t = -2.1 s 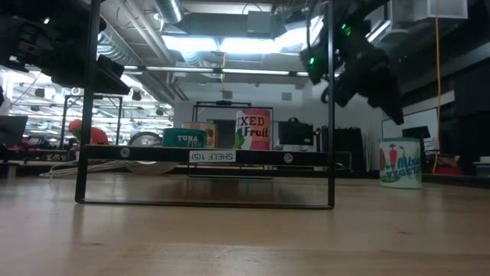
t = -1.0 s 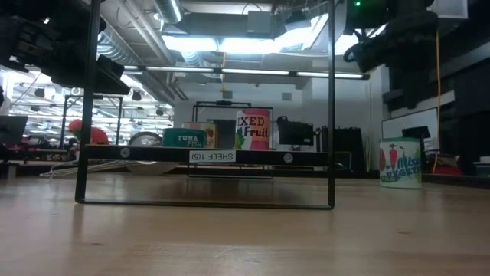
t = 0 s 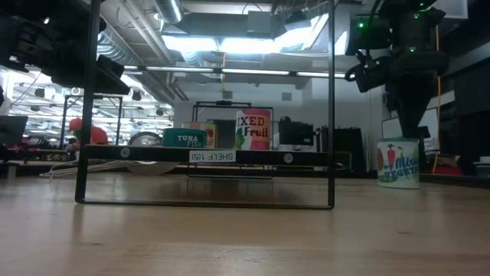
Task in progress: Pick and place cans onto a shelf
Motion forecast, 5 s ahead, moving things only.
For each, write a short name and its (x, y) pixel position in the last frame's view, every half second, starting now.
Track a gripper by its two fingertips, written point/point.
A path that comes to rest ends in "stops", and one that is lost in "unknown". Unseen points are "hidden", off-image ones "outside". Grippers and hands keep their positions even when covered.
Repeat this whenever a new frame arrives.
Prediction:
mixed vegetables can: (398, 163) (398, 163) (397, 163) (397, 163) (395, 163) (394, 163) (349, 113) (292, 73) (266, 104) (264, 115) (262, 120)
robot's right gripper: (409, 136)/(407, 138) (399, 128)/(398, 130) (396, 130)/(395, 131) (396, 130)/(395, 131) (403, 145)/(401, 145) (398, 145)/(397, 145) (352, 92)/(351, 92) (301, 43)/(301, 43) (277, 84)/(277, 85) (274, 97)/(273, 97) (272, 100)/(271, 100)

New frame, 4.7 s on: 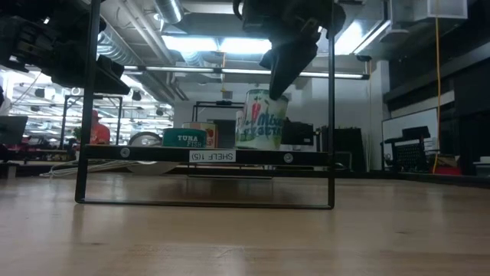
robot's left gripper: (128, 89)/(122, 88) (128, 89)/(122, 88) (128, 89)/(122, 88) (127, 89)/(121, 88) (125, 78)/(120, 72) (127, 5)/outside outside outside outside outside outside
robot's right gripper: (274, 100)/(274, 100) (272, 100)/(271, 100) (273, 99)/(270, 102) (265, 91)/(261, 95) (303, 33)/(297, 40) (364, 50)/(357, 58) (375, 67)/(368, 74) (370, 63)/(364, 71) stops

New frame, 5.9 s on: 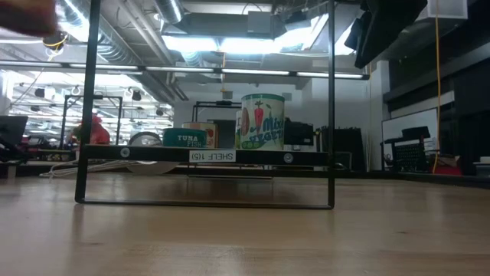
yellow pineapple rings can: (24, 12) (108, 35) (175, 59) (181, 90) (178, 109) (176, 104) (179, 86) (173, 115) (172, 117) (173, 117) (180, 133)
robot's left gripper: outside (124, 20)/(124, 19) (174, 44)/(173, 44) (181, 78)/(181, 77) (166, 102)/(166, 102) (169, 97)/(169, 97) (173, 69)/(173, 69) (167, 103)/(166, 103) (166, 105)/(166, 104) (167, 105)/(166, 104) (177, 99)/(170, 95)
robot's right gripper: (366, 60)/(359, 68) (366, 60)/(359, 68) (364, 59)/(357, 67) (358, 54)/(351, 63) stops

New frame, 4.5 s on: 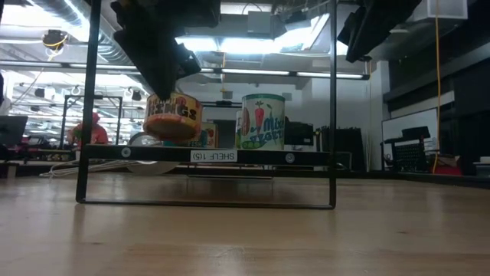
yellow pineapple rings can: (173, 117) (180, 133) (180, 133) (180, 133) (180, 133) (180, 133) (180, 133) (179, 133) (174, 133) (164, 118) (165, 94)
robot's left gripper: (167, 105)/(166, 104) (177, 99)/(170, 95) (161, 17)/(155, 11) (125, 53)/(118, 48) (145, 88)/(138, 84) (157, 104)/(144, 103) (166, 103)/(151, 106) (168, 122)/(156, 125) (162, 124)/(161, 124) (139, 105)/(138, 105) (139, 84)/(138, 84)
robot's right gripper: (358, 54)/(351, 62) (358, 54)/(351, 62) (379, 25)/(368, 39) outside outside stops

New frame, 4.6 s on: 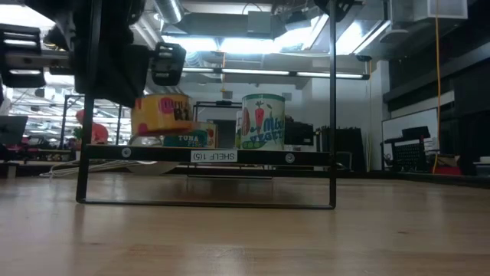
yellow pineapple rings can: (162, 115) (166, 89) (155, 94) (157, 108) (158, 114) (158, 125) (164, 132) stops
robot's left gripper: (140, 103)/(139, 103) (140, 79)/(140, 79) (128, 84)/(127, 84) (128, 95)/(125, 95) (133, 105)/(128, 107) (136, 107)/(126, 110) (154, 99)/(144, 102) (154, 47)/(146, 47) (138, 26)/(132, 24) stops
robot's right gripper: outside outside outside outside outside outside outside outside outside outside/(480, 32) outside

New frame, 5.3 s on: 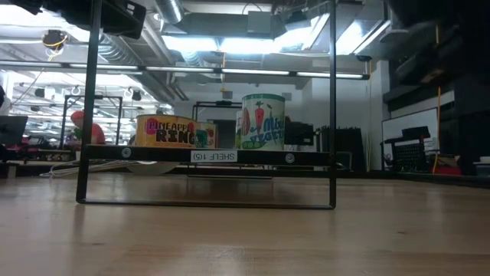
orange and green can: hidden hidden hidden hidden hidden (421, 77) (398, 112) (375, 148) (364, 169) stops
robot's right gripper: outside outside outside outside (482, 46)/(480, 47) (409, 70)/(408, 70) (370, 130)/(371, 130) (378, 151)/(379, 152) (377, 151)/(381, 153) (363, 135)/(367, 137) (367, 122)/(365, 124)

